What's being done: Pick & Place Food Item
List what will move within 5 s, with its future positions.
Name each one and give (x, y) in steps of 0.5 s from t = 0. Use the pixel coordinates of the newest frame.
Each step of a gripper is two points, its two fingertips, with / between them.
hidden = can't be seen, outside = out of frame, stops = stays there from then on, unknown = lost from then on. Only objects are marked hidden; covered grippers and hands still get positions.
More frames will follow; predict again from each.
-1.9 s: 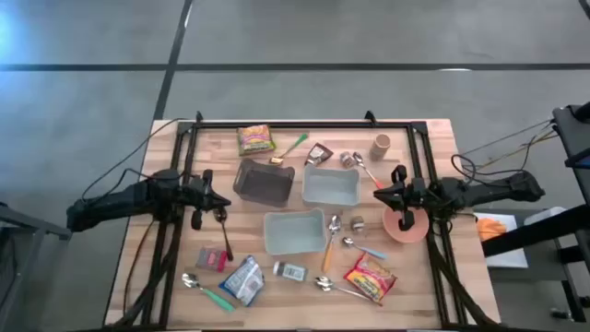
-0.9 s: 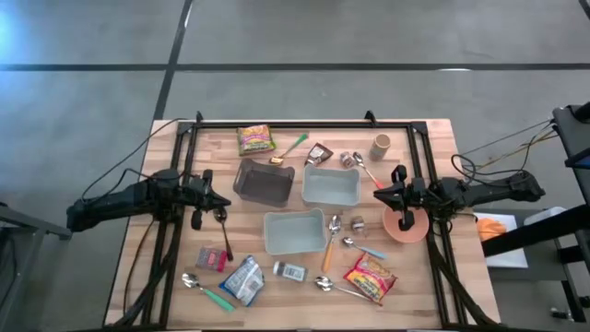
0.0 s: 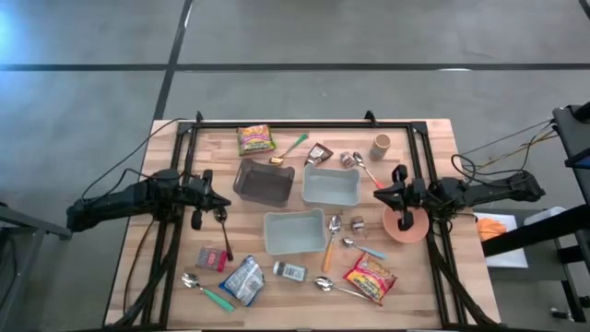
robot's left gripper: (231, 205)/(231, 205) (231, 205)/(231, 205) (231, 187)/(231, 187) (227, 171)/(227, 171) (227, 163)/(227, 163) stops
robot's right gripper: (373, 195)/(373, 194) (373, 195)/(373, 194) (382, 183)/(381, 181) (391, 168)/(391, 166) (388, 162)/(388, 160) (380, 157)/(380, 156) (381, 151)/(382, 150) (380, 153)/(381, 152) (378, 156)/(383, 146) (380, 146)/(392, 133) (384, 124)/(402, 121)

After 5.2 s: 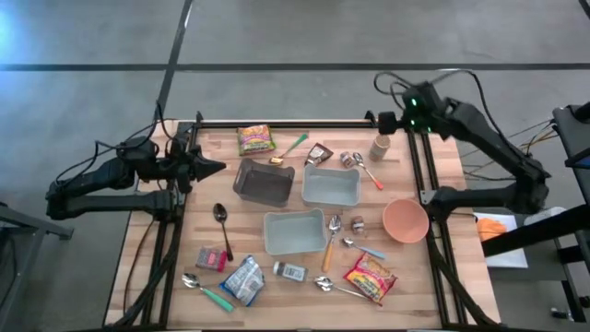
beige cylindrical container: (380, 148) (380, 148) (380, 148) (380, 148) (380, 148) (372, 144) (356, 160) (348, 173) (345, 176) stops
robot's right gripper: (381, 120)/(399, 118) (373, 131)/(391, 126) (374, 141)/(390, 135) (373, 146)/(389, 140) (376, 145)/(389, 140) (373, 139)/(386, 133) (356, 169)/(363, 155) (345, 184)/(348, 169) (342, 186)/(344, 171) (345, 186)/(347, 171) (347, 187)/(349, 173)

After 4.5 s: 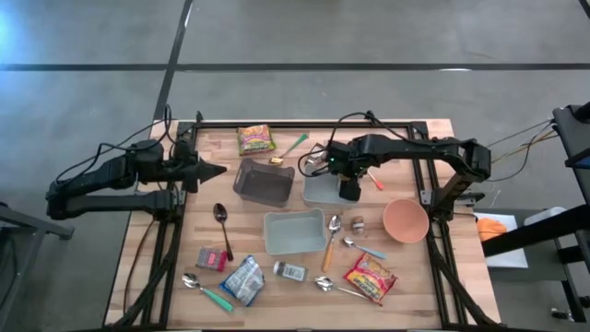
robot's right gripper: (345, 186)/(347, 171) (347, 187)/(349, 173) (349, 192)/(354, 171) (348, 185)/(354, 166) (355, 165)/(367, 148) (368, 162)/(384, 151) (364, 172)/(378, 160) (363, 170)/(372, 164) (367, 167)/(373, 160) (367, 178)/(373, 170) (365, 174)/(371, 166)

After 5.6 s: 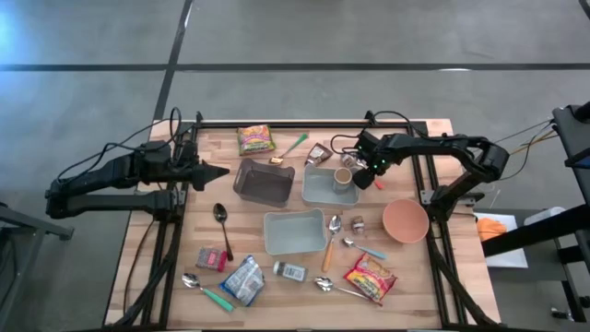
spoon with red handle: (368, 171) (367, 171) (366, 171) (366, 171) (366, 171) (366, 171) (367, 171) (372, 172) (372, 172) (374, 164) (367, 155)
robot's right gripper: (366, 178)/(373, 172) (370, 174)/(370, 174) (366, 177)/(373, 172) (365, 172)/(369, 169) (364, 174)/(367, 172) (364, 172)/(365, 172) (365, 173)/(365, 173) (370, 170)/(370, 170) (370, 169)/(370, 169) (371, 160)/(371, 160) (364, 149)/(364, 149)

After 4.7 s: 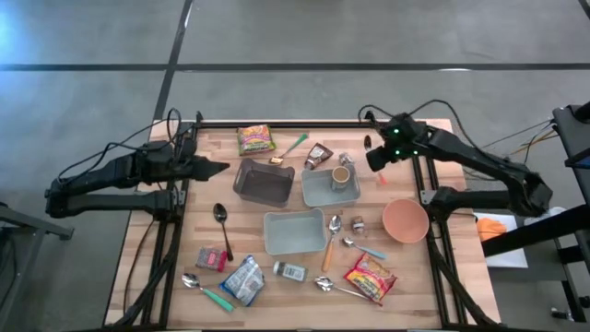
spoon with red handle: (374, 160) (361, 152) hidden hidden hidden hidden (292, 229) (295, 231) stops
robot's left gripper: (230, 165)/(230, 165) (244, 166)/(244, 166) (245, 168)/(245, 168) (242, 178)/(242, 178) (230, 185)/(230, 185) (226, 195)/(226, 195) (221, 197)/(221, 197) stops
robot's right gripper: (371, 156)/(371, 156) (357, 149)/(357, 149) (336, 162)/(336, 162) (313, 186)/(313, 186) (300, 212)/(300, 212) (287, 228)/(287, 228) (285, 231)/(285, 231) (289, 231)/(289, 231) stops

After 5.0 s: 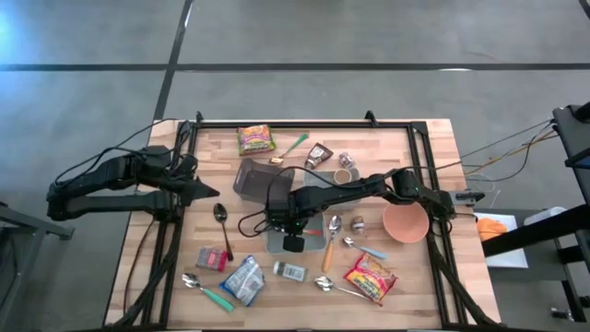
robot's left gripper: (219, 194)/(219, 194) (219, 194)/(219, 194) (219, 194)/(219, 194) (219, 194)/(219, 194) (219, 195)/(219, 195) (223, 194)/(223, 194) (226, 171)/(226, 171) (231, 142)/(231, 142) (239, 130)/(239, 130) (237, 124)/(237, 124) (232, 117)/(232, 117)
robot's right gripper: (291, 231)/(291, 230) (291, 230)/(291, 230) (290, 233)/(291, 227) (289, 235)/(291, 224) (299, 218)/(304, 207) (323, 210)/(330, 200) (334, 200)/(343, 190) (355, 189)/(365, 180) (371, 185)/(380, 177) stops

